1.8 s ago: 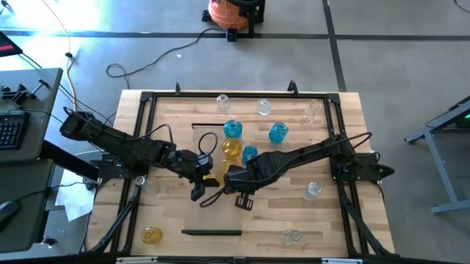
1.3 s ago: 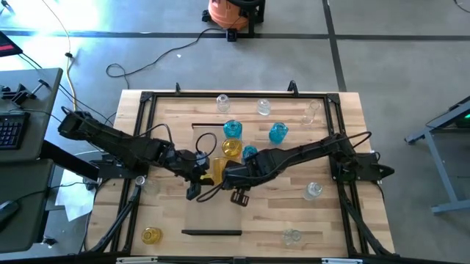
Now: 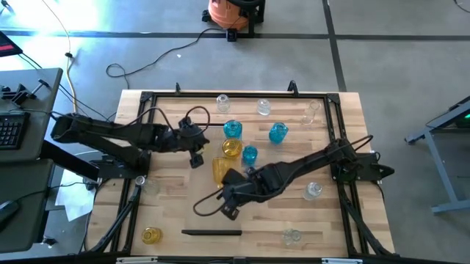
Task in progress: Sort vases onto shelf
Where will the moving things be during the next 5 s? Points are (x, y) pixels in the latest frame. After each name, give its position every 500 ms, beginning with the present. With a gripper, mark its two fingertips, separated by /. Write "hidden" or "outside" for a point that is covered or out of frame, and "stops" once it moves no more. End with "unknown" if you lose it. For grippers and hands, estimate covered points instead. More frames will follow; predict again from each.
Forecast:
robot's right gripper: (227, 194)/(227, 194) (217, 192)/(217, 192) (222, 196)/(222, 196) (208, 193)/(208, 193) (208, 195)/(208, 195) (206, 199)/(206, 199) (208, 211)/(208, 211) (225, 205)/(225, 205) (222, 199)/(224, 197) (221, 197)/(225, 193) (223, 190)/(227, 186)

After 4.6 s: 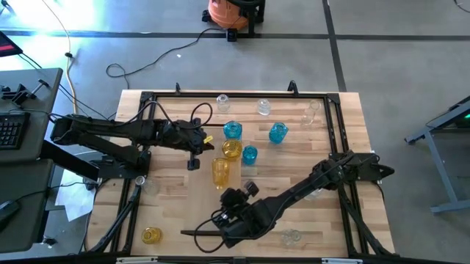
narrow amber vase: (220, 173) (220, 172) (220, 172) (219, 172) (218, 173) (215, 177) (209, 185) (221, 193) (229, 199) (233, 201) (234, 201)
robot's left gripper: (214, 148)/(214, 148) (214, 148)/(214, 148) (220, 150)/(220, 150) (219, 156)/(219, 156) (218, 160)/(218, 160) (216, 162)/(216, 162) (213, 167)/(213, 167) (213, 169)/(213, 169) (213, 169)/(213, 169) (210, 165)/(210, 165) (201, 158)/(201, 158)
robot's right gripper: (222, 196)/(226, 192) (223, 189)/(227, 185) (222, 188)/(226, 184) (221, 186)/(225, 182) (222, 186)/(224, 184) (217, 191)/(217, 191) (215, 189)/(215, 189) (217, 187)/(217, 187) (220, 177)/(220, 177) (245, 170)/(245, 170) (253, 204)/(253, 204)

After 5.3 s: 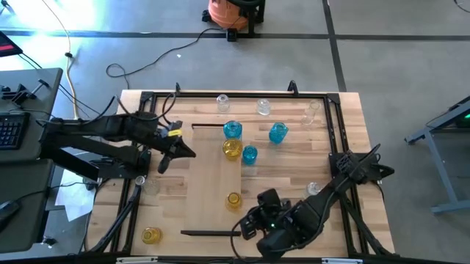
narrow amber vase: (234, 202) (233, 200) (229, 191) (225, 181) (221, 173) (219, 171) (215, 164) (213, 162) (212, 162) hidden hidden
robot's left gripper: (195, 156)/(195, 156) (186, 151)/(186, 151) (181, 150)/(181, 150) stops
robot's right gripper: (249, 212)/(249, 212) (235, 206)/(235, 206) (227, 191)/(227, 191) (220, 179)/(220, 179) (231, 188)/(231, 188) (226, 177)/(226, 177) (221, 164)/(221, 164) (221, 170)/(221, 170) (205, 180)/(205, 180) (200, 176)/(200, 176) (202, 170)/(202, 170)

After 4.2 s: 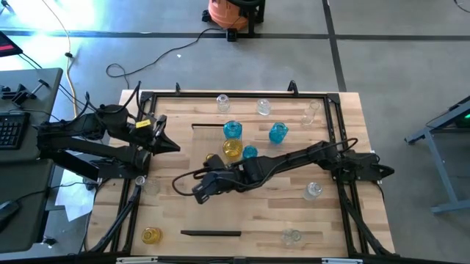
wide amber vase: (232, 149) (232, 149) (233, 148) (236, 149) (245, 153) (272, 164) (308, 175) (311, 168) hidden (315, 178) (316, 177)
robot's left gripper: (180, 150)/(180, 150) (180, 150)/(180, 150) (180, 150)/(180, 150) (180, 150)/(180, 150) (180, 150)/(180, 150) (180, 150)/(180, 150) (180, 150)/(180, 150) (179, 153)/(179, 153) (187, 155)/(187, 155) (192, 155)/(192, 155) (191, 155)/(191, 155)
robot's right gripper: (201, 181)/(201, 181) (201, 174)/(201, 174) (202, 167)/(202, 167) (202, 161)/(202, 161) (200, 165)/(200, 165) (199, 166)/(199, 166) (205, 170)/(205, 170) (210, 192)/(210, 192) (250, 189)/(250, 189) (268, 198)/(268, 198) (273, 205)/(273, 205)

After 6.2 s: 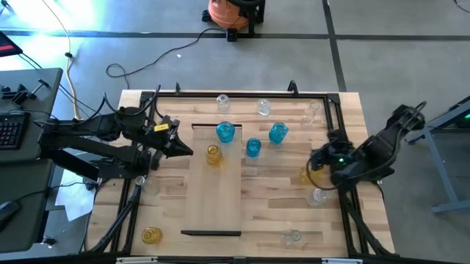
robot's left gripper: (193, 154)/(193, 154) (215, 151)/(215, 151) (215, 150)/(215, 150) (209, 150)/(209, 150) (208, 153)/(208, 153) stops
robot's right gripper: (312, 152)/(312, 152) (323, 170)/(323, 170) (309, 180)/(309, 180) (303, 173)/(303, 173) (310, 165)/(310, 165) (301, 177)/(302, 173) (299, 178)/(303, 167) (299, 180)/(301, 171) (302, 182)/(305, 174) (299, 175)/(302, 167) (306, 177)/(309, 168)

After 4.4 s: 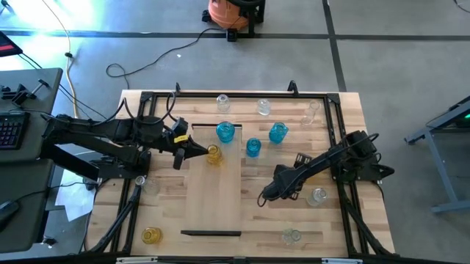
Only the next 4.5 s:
robot's right gripper: (300, 176)/(303, 168) (305, 176)/(308, 168) (310, 179)/(313, 171) (315, 177)/(317, 171) (311, 178)/(312, 176) (315, 175)/(316, 173) (318, 177)/(318, 177) (312, 174)/(312, 174) (303, 176)/(303, 176) (302, 176)/(305, 169)

